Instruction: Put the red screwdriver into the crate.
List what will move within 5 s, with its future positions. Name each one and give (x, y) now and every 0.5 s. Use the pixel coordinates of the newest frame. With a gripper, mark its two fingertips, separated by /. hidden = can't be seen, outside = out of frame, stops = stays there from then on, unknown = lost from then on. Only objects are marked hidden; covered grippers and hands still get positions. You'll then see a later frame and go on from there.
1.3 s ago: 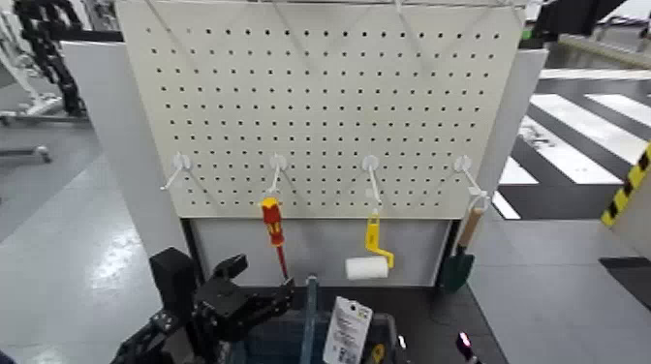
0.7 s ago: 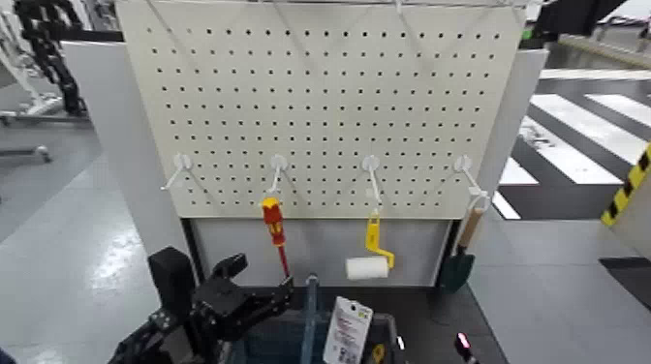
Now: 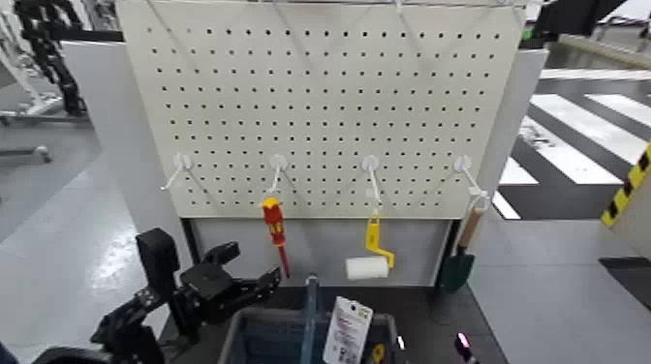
red screwdriver: (276, 232) (277, 232) (277, 232) (277, 231) (278, 230) (278, 230) (274, 229) (269, 229) (266, 245) (268, 281) (278, 323)
robot's left gripper: (237, 251)/(277, 275) (236, 241)/(271, 266) (247, 228)/(274, 253) (268, 223)/(283, 238) (279, 229)/(284, 234) (280, 226)/(285, 231) (285, 223)/(290, 228) (278, 226)/(283, 231) (271, 236)/(276, 241) (268, 272)/(273, 276) (285, 325)/(289, 328)

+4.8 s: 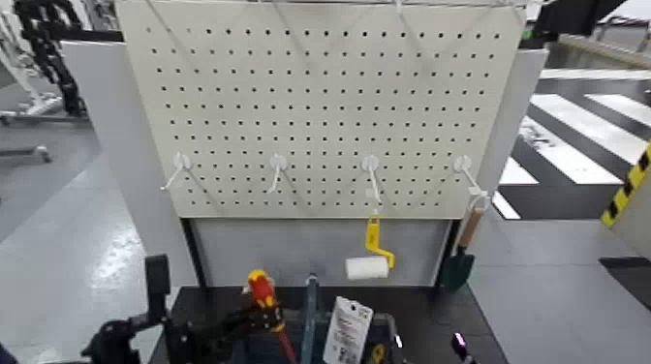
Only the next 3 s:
red screwdriver: (271, 312) (284, 337) (272, 350) (260, 351) (260, 361) stops
robot's left gripper: (274, 307)/(278, 311) (292, 335)/(296, 338) (279, 332)/(292, 343) (250, 309)/(273, 329) (218, 275)/(255, 296) (196, 280)/(248, 296) (183, 309)/(245, 321)

